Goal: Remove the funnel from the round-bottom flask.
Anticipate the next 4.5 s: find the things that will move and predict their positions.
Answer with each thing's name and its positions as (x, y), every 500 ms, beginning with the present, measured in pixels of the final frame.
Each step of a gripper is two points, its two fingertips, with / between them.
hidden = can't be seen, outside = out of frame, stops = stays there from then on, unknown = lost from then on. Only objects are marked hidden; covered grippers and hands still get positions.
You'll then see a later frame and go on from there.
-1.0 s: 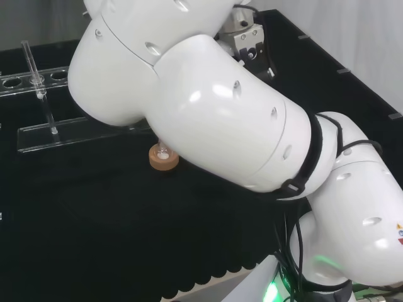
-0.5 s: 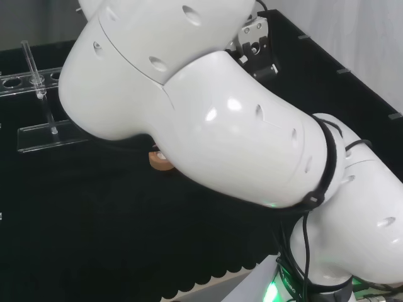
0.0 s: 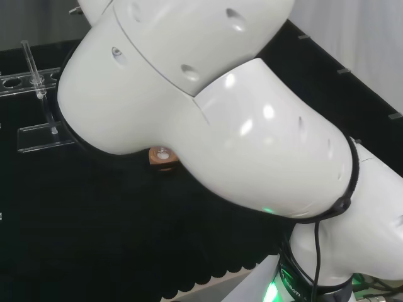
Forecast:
robot gripper: (224, 96)/(253, 89) (201, 96)/(231, 89) (178, 96)/(209, 90) (163, 100)/(195, 94) (156, 106)/(187, 99) (152, 113)/(183, 107) (149, 121)/(180, 116) (146, 128)/(177, 123) stops

